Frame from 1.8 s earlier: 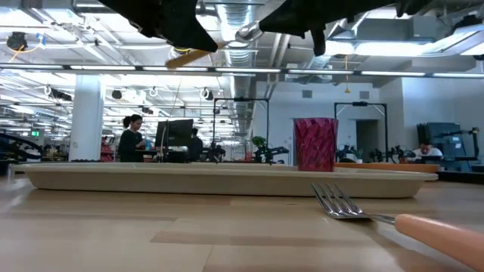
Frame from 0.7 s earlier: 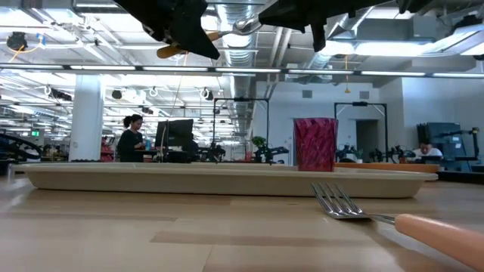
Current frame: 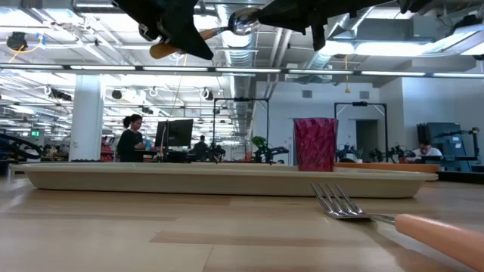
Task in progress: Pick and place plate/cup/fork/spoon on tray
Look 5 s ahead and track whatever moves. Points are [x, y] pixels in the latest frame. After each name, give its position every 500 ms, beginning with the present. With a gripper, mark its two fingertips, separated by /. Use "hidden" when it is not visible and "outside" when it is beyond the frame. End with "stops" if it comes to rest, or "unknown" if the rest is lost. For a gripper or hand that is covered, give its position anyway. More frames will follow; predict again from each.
spoon with wooden handle: [204, 36] [187, 43] [165, 67] [144, 91] [134, 98] [127, 77] [131, 25] [146, 3] [161, 1] [180, 6] [192, 22]
robot's left gripper: [210, 59]/[210, 59] [191, 67]/[191, 67] [162, 98]/[163, 98] [151, 113]/[151, 113] [128, 119]/[128, 119] [153, 87]/[153, 86] [153, 48]/[153, 47] outside outside [231, 3]/outside [186, 31]/[193, 16]
robot's right gripper: [258, 14]/[260, 19] [257, 13]/[261, 21] [258, 20]/[261, 25] [253, 31]/[253, 32] [255, 30]/[255, 30] [250, 44]/[250, 46] outside/[234, 21] outside outside outside [238, 32]/[238, 32]

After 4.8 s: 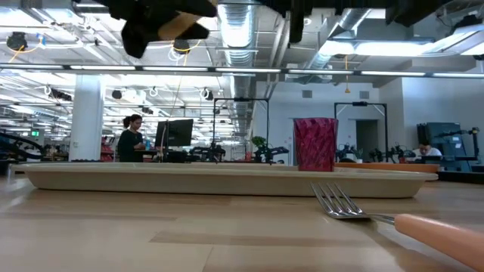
spoon with wooden handle: [195, 14] [186, 36] [177, 58] [175, 62] [162, 74] [146, 90] [130, 106] [124, 131] [118, 157] [120, 159] [123, 161]
robot's left gripper: [208, 32]/[214, 14] [180, 29]/[191, 28] [159, 68]/[171, 74] [164, 71]/[175, 77] [169, 75]/[172, 76] [167, 80]/[169, 81] [125, 118]/[128, 118] [116, 164]/[120, 163] [116, 171]/[122, 169] [119, 167]/[125, 165] [112, 162]/[118, 162]
robot's right gripper: outside [216, 69]/[216, 70] [211, 53]/[211, 53] [210, 48]/[210, 48] [209, 46]/[209, 47] [206, 47]/[211, 55] [227, 62]/[235, 68] [243, 47]/[244, 48] stops

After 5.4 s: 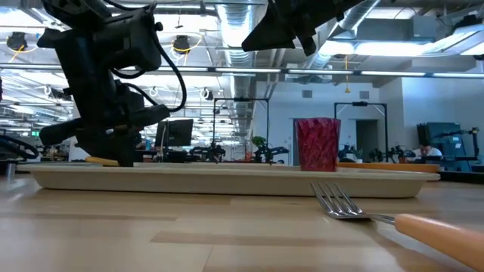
spoon with wooden handle: [125, 163] [140, 167] [140, 167] [141, 167] [142, 167] [144, 167] [145, 167] [146, 167] [147, 167] hidden hidden
robot's left gripper: [121, 178]/[127, 178] [128, 172]/[141, 170] [157, 154]/[162, 154] [145, 171]/[146, 171] [146, 170]/[146, 170] [157, 169]/[158, 169] [152, 170]/[153, 171] [147, 171]/[148, 171] [162, 169]/[163, 169] [165, 166]/[166, 166] [170, 166]/[171, 166]
robot's right gripper: [243, 45]/[243, 46] [242, 45]/[243, 46] [262, 46]/[262, 46] [266, 58]/[266, 58] stops

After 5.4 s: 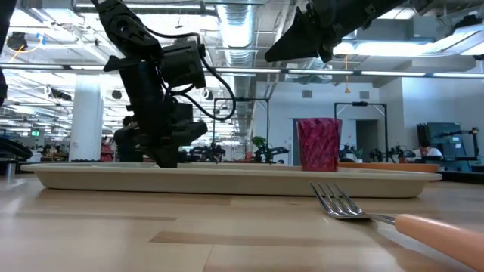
orange plate: [386, 168] [386, 168] [386, 168] [386, 168] [386, 168] [386, 168] [386, 168] [387, 161] [388, 164] [390, 163] [389, 126]
robot's left gripper: [170, 176]/[171, 176] [161, 173]/[162, 173] [156, 173]/[156, 173] [162, 169]/[163, 169] [205, 146]/[205, 146] [179, 92]/[179, 92] [144, 63]/[144, 62] [130, 69]/[129, 68] [129, 70]/[129, 69] [129, 70]/[129, 69] [132, 62]/[131, 62]
robot's right gripper: [265, 56]/[266, 56] [265, 56]/[266, 57] [265, 56]/[266, 57] [274, 44]/[274, 45] [343, 50]/[342, 50] [379, 99]/[378, 99] [383, 147]/[385, 143] [376, 173]/[378, 168] [375, 172]/[376, 167] [381, 175]/[381, 174] [371, 119]/[372, 118]

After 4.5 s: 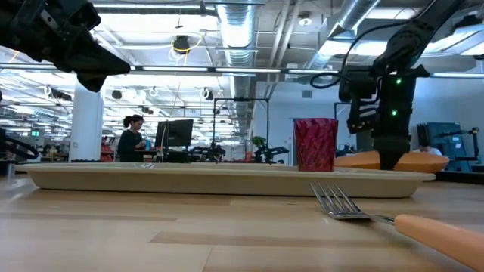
orange plate: [390, 163] [389, 126] [340, 66] [285, 74] [241, 88] [240, 123] [237, 139] [236, 144] [240, 150] [241, 151] [246, 153]
robot's right gripper: [381, 175]/[381, 174] [371, 119]/[372, 118] [329, 50]/[330, 50] outside [235, 81]/[235, 81] [234, 118]/[234, 118] [231, 133]/[231, 133] [228, 137]/[228, 136] [235, 150]/[236, 150] [240, 153]/[241, 153] [247, 155]/[247, 155]

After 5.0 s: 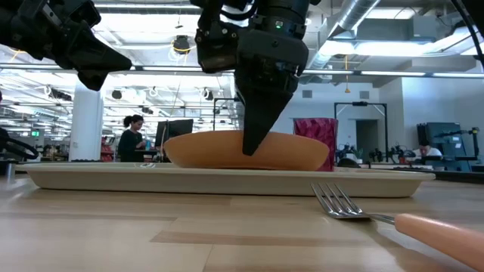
orange plate: [246, 153] [247, 165] stops
fork with peach handle: [405, 224] [405, 224] [405, 224] [405, 224] [403, 225] [398, 225] [402, 227] [405, 228] [402, 219] [401, 202] [403, 181]
robot's left gripper: [131, 66]/[130, 66] [131, 66]/[130, 66] [130, 68]/[129, 68] [122, 63]/[121, 62] [117, 61]/[116, 61] [118, 73]/[118, 73] stops
robot's right gripper: [247, 155]/[247, 155] [247, 156]/[247, 155] [287, 122]/[286, 123] [398, 183]/[396, 184] [345, 195]/[345, 206] [314, 182]/[318, 194] [317, 186]/[316, 196] [327, 197]/[326, 202] [326, 202]/[326, 203] [322, 189]/[322, 189] [329, 135]/[329, 136]

